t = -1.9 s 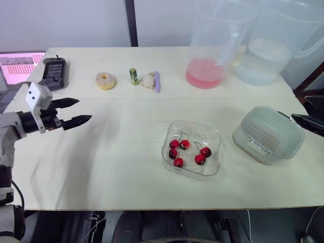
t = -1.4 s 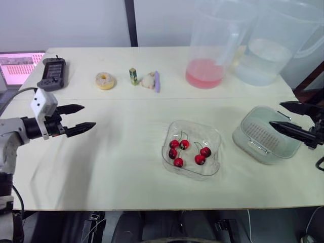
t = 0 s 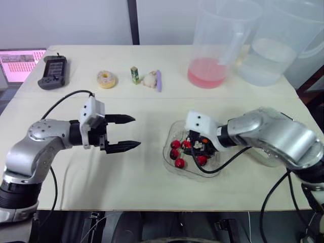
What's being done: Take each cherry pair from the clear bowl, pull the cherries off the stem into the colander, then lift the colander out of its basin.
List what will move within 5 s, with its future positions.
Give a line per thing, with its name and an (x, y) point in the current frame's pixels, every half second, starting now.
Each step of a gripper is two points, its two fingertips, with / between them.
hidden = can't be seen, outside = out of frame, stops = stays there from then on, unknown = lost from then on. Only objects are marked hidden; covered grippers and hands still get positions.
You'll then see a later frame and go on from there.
red cherry: (186, 145) (184, 145) (180, 148) (178, 151) (178, 152) (179, 152) (177, 149) stops
red cherry: (175, 145) (174, 145) (174, 150) (174, 154) (174, 155) (174, 156) (175, 155) (174, 154) stops
red cherry: (174, 154) (173, 154) (170, 154) (169, 155) (168, 156) stops
green forked cherry stem: (184, 136) (182, 136) (179, 140) (176, 142) (176, 143) (175, 144) (176, 142) stops
right gripper: (186, 139)/(183, 152) (187, 142)/(183, 153) (188, 144)/(193, 158) (189, 146)/(193, 161) (185, 145)/(179, 157) (183, 142)/(178, 153) (187, 139)/(180, 152) (186, 140)/(180, 151) (184, 141)/(178, 151) (186, 128)/(179, 140) (175, 141)/(170, 154)

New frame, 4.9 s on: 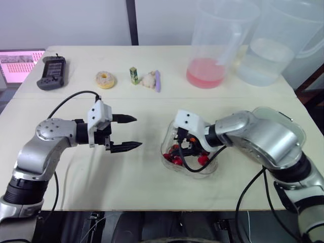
red cherry: (175, 149) (174, 149) (177, 148) (181, 146) (180, 146) (179, 147) (179, 145) (190, 127) (180, 76) (175, 72) (172, 74)
red cherry: (173, 152) (172, 153) (177, 154) (182, 156) (181, 156) (179, 157) (180, 155) (183, 139) (169, 84) (161, 79) (158, 79)
red cherry: (178, 161) (176, 161) (181, 163) (185, 166) stops
red cherry: (168, 157) (168, 157) (171, 159) (175, 161) stops
green forked cherry stem: (177, 141) (175, 141) (174, 144) (172, 147) (171, 147) (169, 148) (169, 146) (179, 124) (174, 65) (170, 58) (169, 59)
left gripper: (137, 119)/(143, 143) (137, 120)/(143, 144) (138, 120)/(143, 145) (138, 121)/(144, 145) (138, 122)/(144, 145) (137, 123)/(143, 147) (137, 123)/(143, 146) (143, 109)/(150, 132) (159, 52)/(172, 62) (163, 42)/(172, 43) (169, 44)/(171, 45)
right gripper: (177, 140)/(170, 153) (171, 146)/(170, 156) (181, 142)/(178, 154) (190, 137)/(187, 151) (188, 142)/(185, 153) (183, 143)/(182, 152) (181, 142)/(181, 150) (192, 122)/(188, 132) (183, 71)/(175, 82) (179, 66)/(169, 77) (176, 67)/(166, 80)

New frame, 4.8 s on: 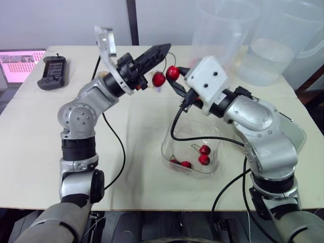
red cherry: (173, 73) (172, 75) (178, 81) (185, 88) (187, 90) (188, 95) (238, 111) (289, 129) (276, 137) (277, 142) hidden
red cherry: (158, 79) (158, 79) (164, 86) (170, 92) (171, 94) (171, 95) (164, 96) (159, 98) (161, 99) (167, 98) (171, 97)
green forked cherry stem: (169, 58) (170, 59) (175, 65) (183, 73) (185, 74) (184, 75) (176, 77) (170, 82) (173, 84) (180, 82) (185, 81)
left gripper: (169, 44)/(171, 45) (169, 45)/(172, 46) (176, 50)/(179, 51) (185, 56)/(188, 58) (187, 58)/(190, 60) (187, 59)/(189, 61) (179, 62)/(182, 63) (173, 66)/(175, 68) (176, 69)/(178, 70) (183, 66)/(186, 68) (189, 66)/(191, 67)
right gripper: (177, 67)/(167, 78) (175, 67)/(164, 83) (193, 70)/(181, 89) (190, 81)/(179, 99) (186, 82)/(177, 94) (185, 89)/(179, 97) (236, 106)/(229, 113) (286, 124)/(279, 130) (280, 97)/(265, 115) (201, 91)/(191, 111) (170, 91)/(163, 101)

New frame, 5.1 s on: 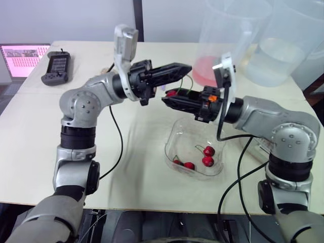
red cherry: hidden hidden hidden (274, 146) (276, 152) (275, 155) (273, 154) hidden hidden hidden (272, 150)
red cherry: (172, 97) (203, 108) (234, 119) (265, 131) (259, 123) (256, 120) (256, 120) (257, 121) (260, 122) hidden hidden
green forked cherry stem: (185, 82) (181, 86) (177, 91) (173, 96) (158, 102) (123, 130) (101, 149) stops
left gripper: (190, 66)/(192, 67) (186, 71)/(188, 72) (181, 76)/(184, 77) (177, 80)/(179, 82) (161, 88)/(163, 90) (125, 119)/(127, 120) (84, 122)/(86, 123) (99, 102)/(101, 112) (146, 87)/(149, 111) (146, 96)/(151, 119) (146, 105)/(152, 128)
right gripper: (167, 91)/(161, 99) (206, 100)/(197, 109) (245, 108)/(234, 119) (285, 117)/(270, 130) (233, 88)/(226, 111) (212, 75)/(210, 103) (222, 74)/(221, 103) (244, 92)/(239, 118) (271, 121)/(258, 143) (236, 129)/(227, 147) (201, 138)/(195, 151)

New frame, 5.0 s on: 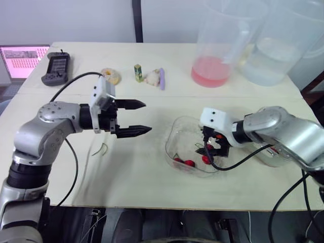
red cherry: (189, 164) (191, 165) (192, 165) (192, 166) (192, 165) (190, 157) (194, 124) (191, 104) (184, 92) (177, 79) (175, 80)
red cherry: (178, 162) (179, 163) (180, 164) (181, 164) (181, 164) (180, 158) (182, 126) (179, 105) (171, 94) (164, 82) (162, 83)
green forked cherry stem: (178, 157) (179, 158) (180, 159) (180, 159) (180, 159) (179, 151) (182, 116) (178, 95) (171, 83) (164, 71) (162, 71)
left gripper: (146, 105)/(152, 128) (147, 106)/(153, 129) (148, 106)/(154, 130) (149, 107)/(155, 131) (148, 107)/(154, 132) (147, 106)/(154, 130) (150, 98)/(157, 120) (155, 86)/(162, 104) (163, 73)/(168, 84) (171, 59)/(174, 63) (176, 59)/(179, 61)
right gripper: (201, 138)/(195, 151) (200, 139)/(195, 152) (199, 140)/(195, 152) (194, 142)/(192, 155) (192, 157)/(194, 168) (192, 153)/(190, 161) (196, 120)/(194, 128) (193, 100)/(191, 108) (186, 88)/(184, 97) (178, 75)/(176, 85) (183, 75)/(179, 89)

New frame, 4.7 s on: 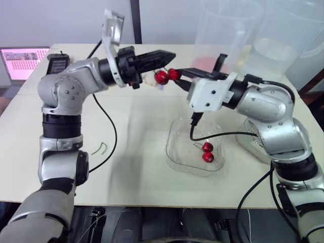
red cherry: (174, 74) (176, 84) (179, 92) (182, 99) (213, 105) (260, 116) (278, 136) (288, 141) (286, 141) stops
red cherry: (161, 77) (163, 86) (163, 93) (164, 97) (165, 98) (166, 97) (168, 95) (170, 95) (184, 101) (197, 107) (208, 112)
green forked cherry stem: (161, 66) (163, 75) (164, 82) (166, 85) (168, 86) (169, 85) (170, 84) (172, 84) (172, 85) stops
left gripper: (174, 53)/(176, 55) (178, 62)/(181, 65) (182, 70)/(184, 73) (183, 75)/(185, 77) (183, 75)/(185, 78) (182, 74)/(185, 76) (183, 72)/(185, 74) (185, 71)/(188, 73) stops
right gripper: (175, 70)/(173, 80) (188, 78)/(183, 95) (188, 85)/(181, 104) (178, 93)/(172, 105) (210, 100)/(204, 109) (258, 100)/(248, 111) (275, 95)/(260, 111) (178, 93)/(173, 113) (189, 99)/(183, 114) (200, 104)/(193, 115) (209, 109)/(201, 116)

